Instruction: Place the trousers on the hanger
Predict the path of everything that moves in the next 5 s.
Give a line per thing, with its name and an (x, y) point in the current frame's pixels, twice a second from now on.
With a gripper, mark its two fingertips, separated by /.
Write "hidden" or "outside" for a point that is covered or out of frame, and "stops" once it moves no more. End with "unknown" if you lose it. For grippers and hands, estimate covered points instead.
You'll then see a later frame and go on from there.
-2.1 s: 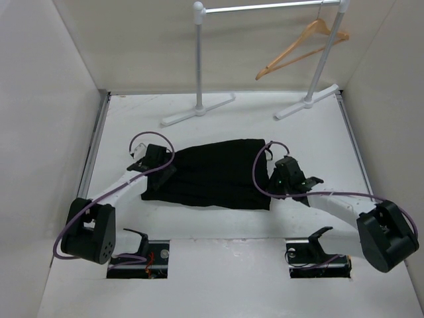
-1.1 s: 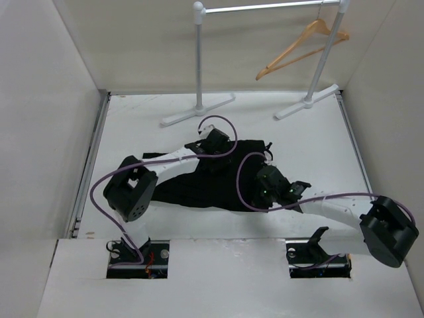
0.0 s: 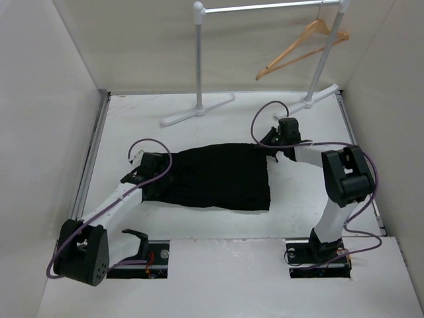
wooden hanger: (306, 48) (306, 48) (306, 48) (306, 48) (306, 47) (305, 43) (296, 48) (283, 75) (278, 101) (274, 139) (276, 154)
robot's left gripper: (164, 187)/(172, 180) (155, 192)/(162, 184) (179, 159)/(181, 158) (183, 160)/(188, 156) (184, 161)/(189, 158) (184, 163)/(189, 159) (181, 155)/(190, 149) (189, 126)/(201, 119) (234, 108)/(249, 104) (255, 126)/(270, 125) (267, 131)/(275, 130)
robot's right gripper: (253, 148)/(253, 148) (250, 139)/(256, 146) (270, 84)/(272, 86) (280, 52)/(288, 60) (275, 53)/(282, 59) (272, 54)/(275, 57) (263, 60)/(266, 62) (256, 89)/(258, 91) (254, 125)/(256, 126) (252, 160)/(254, 161) (255, 172)/(258, 173)

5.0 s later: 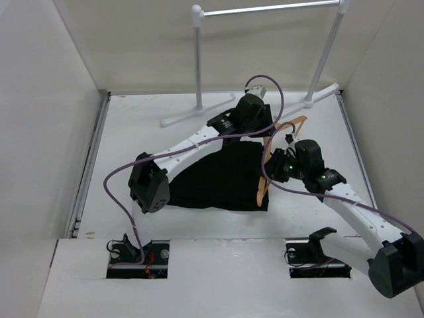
black trousers: (208, 176) (208, 176) (208, 176) (208, 176) (211, 175) (219, 172) (220, 171) (220, 165) (222, 156) (221, 154) (223, 147)
wooden hanger: (276, 154) (274, 172) (272, 183) (269, 180) (258, 176) (224, 171) (220, 173) (223, 162) (229, 145) (227, 141) (228, 134)
robot's left gripper: (267, 131)/(275, 130) (267, 150)/(270, 149) (260, 167)/(263, 167) (254, 164)/(258, 163) (246, 162)/(249, 161) (207, 158)/(210, 156) (212, 157)/(215, 156) (217, 142)/(221, 142) (221, 121)/(225, 121) (220, 117)/(224, 116) (208, 97)/(238, 92)
robot's right gripper: (255, 172)/(258, 173) (264, 181)/(271, 184) (268, 172)/(272, 174) (258, 172)/(264, 175) (264, 165)/(264, 165) (273, 161)/(273, 161) (272, 162)/(273, 163) (256, 148)/(266, 152) (218, 157)/(229, 156) (211, 157)/(214, 157) (213, 147)/(215, 148)

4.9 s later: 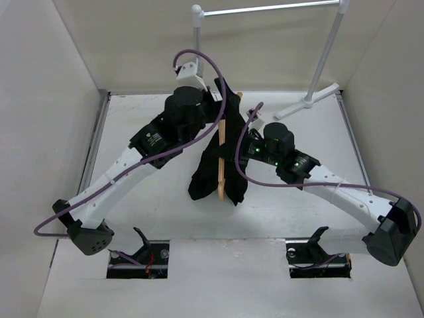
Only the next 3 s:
black trousers: (220, 151) (236, 126) (260, 99) (265, 86) (269, 82) (270, 78) (270, 82)
wooden hanger: (226, 140) (238, 101) (265, 67) (276, 54) stops
robot's left gripper: (211, 101)/(239, 97) (146, 89)/(174, 78) (155, 151)/(179, 140) (160, 158)/(182, 146) (160, 159)/(182, 147) (160, 159)/(182, 146) (169, 168)/(192, 157)
robot's right gripper: (212, 150)/(214, 151) (224, 104)/(226, 106) (256, 52)/(258, 55) (257, 53)/(258, 57) (257, 52)/(261, 63) (276, 67)/(284, 81) (294, 143)/(308, 158)

